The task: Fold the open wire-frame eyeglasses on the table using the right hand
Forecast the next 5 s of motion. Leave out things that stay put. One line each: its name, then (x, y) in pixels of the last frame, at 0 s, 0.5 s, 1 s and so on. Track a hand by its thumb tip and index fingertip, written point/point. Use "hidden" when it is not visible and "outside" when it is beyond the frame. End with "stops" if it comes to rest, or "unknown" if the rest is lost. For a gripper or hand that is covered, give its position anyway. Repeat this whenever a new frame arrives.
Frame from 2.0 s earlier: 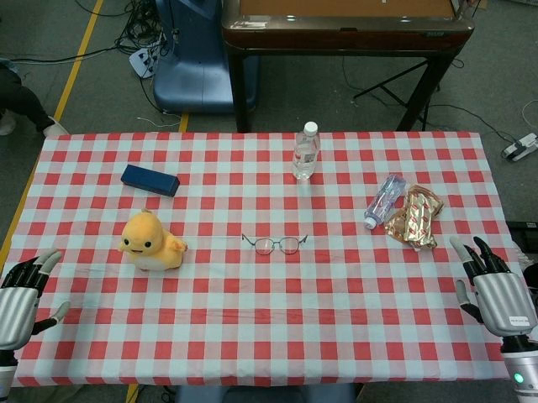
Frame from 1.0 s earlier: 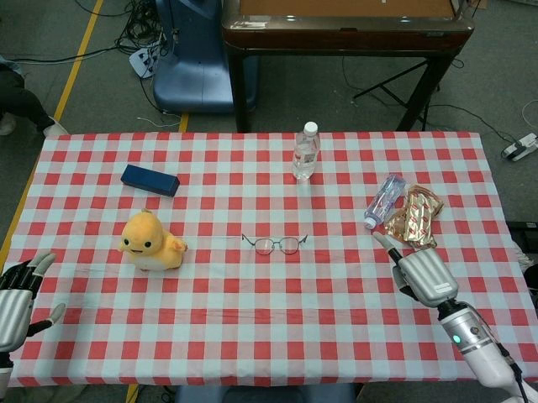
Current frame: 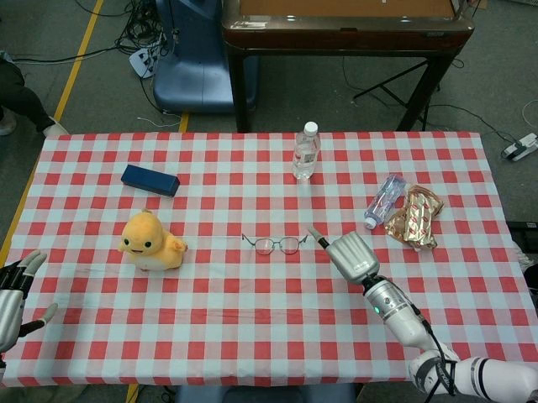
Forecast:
wire-frame eyeglasses: (275, 245) (278, 244) (281, 249) (283, 250) (286, 251) (287, 251) (291, 250) (303, 247) stops
right robot hand: (334, 258)/(309, 228) (315, 261)/(290, 231) (301, 262)/(280, 241) (294, 264)/(273, 243) (293, 266)/(272, 246) (293, 267)/(271, 247) (306, 261)/(284, 236) (320, 258)/(297, 228) (323, 262)/(300, 234) (332, 258)/(307, 227) (333, 260)/(307, 230)

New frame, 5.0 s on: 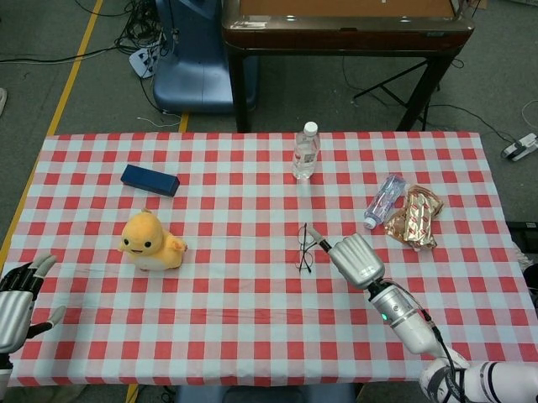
right robot hand: (334, 259)/(308, 228) (323, 275)/(296, 250) (322, 268)/(297, 244) (320, 262)/(298, 238) (316, 265)/(295, 241) (312, 267)/(289, 239) (315, 266)/(293, 244) (319, 263)/(300, 240) (323, 262)/(302, 242) (324, 263)/(302, 243) (327, 260)/(305, 238)

